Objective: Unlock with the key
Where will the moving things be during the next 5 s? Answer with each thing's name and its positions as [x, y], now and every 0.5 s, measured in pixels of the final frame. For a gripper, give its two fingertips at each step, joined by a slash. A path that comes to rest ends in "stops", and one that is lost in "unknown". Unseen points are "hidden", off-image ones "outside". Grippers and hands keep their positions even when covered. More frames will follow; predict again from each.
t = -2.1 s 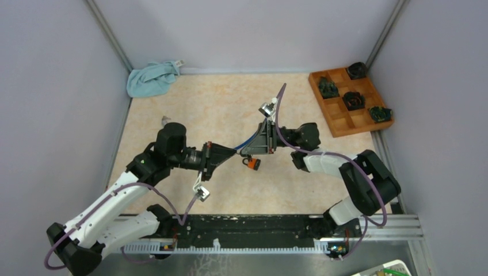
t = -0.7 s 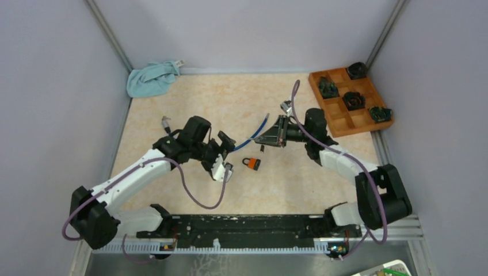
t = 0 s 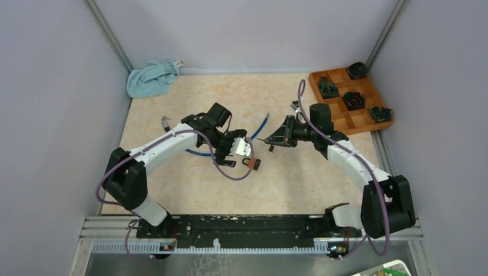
orange padlock: [252, 163] [252, 163] hidden hidden [252, 162] [252, 162] hidden hidden hidden hidden [225, 120]
black-headed keys on a ring: [268, 145] [274, 143] [279, 142] [282, 145] [285, 148] [286, 151] [287, 153] [284, 144] [273, 133] [260, 128] [247, 122]
robot's left gripper: [240, 147]/[233, 166] [246, 164]/[236, 180] [248, 167]/[238, 182] [251, 158]/[242, 172] [262, 153]/[253, 168] [262, 158]/[252, 172] [263, 161]/[257, 168] [258, 136]/[254, 146] [233, 107]/[233, 118] [229, 110]/[231, 122] [230, 114]/[231, 125]
robot's right gripper: [266, 141]/[266, 141] [272, 139]/[272, 140] [277, 138]/[277, 138] [279, 141]/[279, 141] [283, 144]/[283, 144] [285, 148]/[285, 148] [286, 149]/[286, 150] [286, 143]/[286, 143] [269, 128]/[269, 128] [252, 126]/[253, 126] [245, 119]/[245, 119]

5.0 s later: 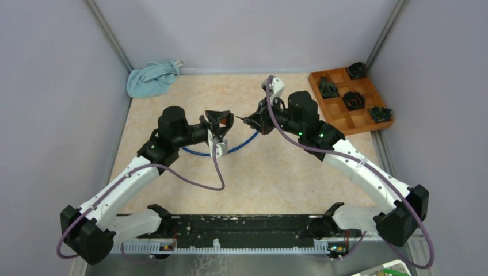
black-headed keys on a ring: [246, 122] [245, 123] [244, 125] [243, 125] [244, 124] [247, 126] [245, 126] [244, 126] [242, 126] [240, 127] [237, 126]
robot's right gripper: [244, 119]/[245, 119] [241, 123]/[241, 123] [240, 123]/[241, 123] [239, 122]/[240, 122] [240, 122]/[241, 121] [243, 121]/[243, 121] [241, 123]/[241, 123] [240, 123]/[240, 123] [238, 123]/[239, 122] [236, 122]/[236, 121] [232, 120]/[232, 120]

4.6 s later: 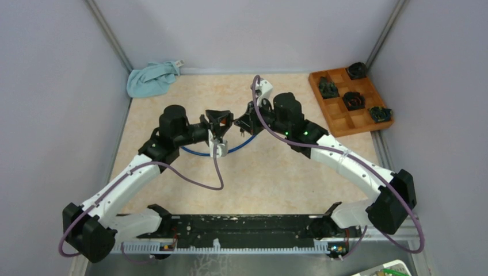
robot's right gripper: [235, 122]/[235, 121] [231, 120]/[231, 119] [234, 124]/[241, 121] [238, 127]/[241, 126] [242, 126]/[246, 123] [240, 125]/[243, 122] [237, 123]/[238, 122] [236, 122]/[236, 122] [233, 124]/[233, 124] [234, 124]/[241, 124] [228, 126]/[235, 120]

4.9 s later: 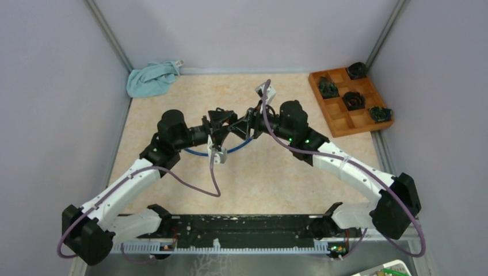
orange padlock: [226, 118] [233, 125] [239, 131] [234, 136] [223, 135] [214, 131] [222, 130] [227, 120] [229, 126] [231, 130] [234, 130]
black-headed keys on a ring: [237, 124] [244, 130] [251, 137] [248, 141] [237, 140] [228, 137] [235, 136] [237, 124] [239, 132] [241, 136] [244, 135]
robot's left gripper: [234, 114]/[234, 124] [233, 116]/[233, 128] [213, 93]/[218, 117] [217, 129]/[216, 147] [219, 136]/[217, 150] [215, 133]/[215, 147] [213, 129]/[213, 147] [201, 134]/[201, 154] [188, 128]/[193, 148] [187, 124]/[193, 145] [175, 114]/[190, 130]
robot's right gripper: [228, 127]/[236, 121] [228, 120]/[229, 119] [246, 128]/[249, 127] [234, 135]/[236, 134] [225, 136]/[227, 134] [216, 132]/[218, 132] [224, 130]/[226, 131] [228, 121]/[230, 122] [229, 132]/[232, 133] [231, 130]/[237, 132] [246, 117]/[262, 116]

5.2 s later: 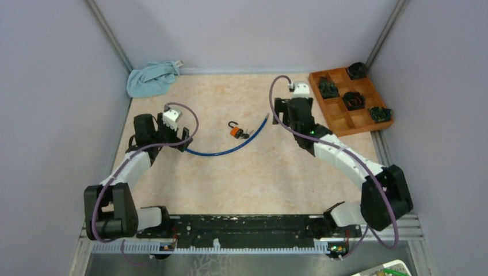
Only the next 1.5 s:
robot's right gripper: [276, 112]/[297, 111] [332, 127]/[353, 137] [323, 133]/[344, 139] [317, 130]/[339, 133]

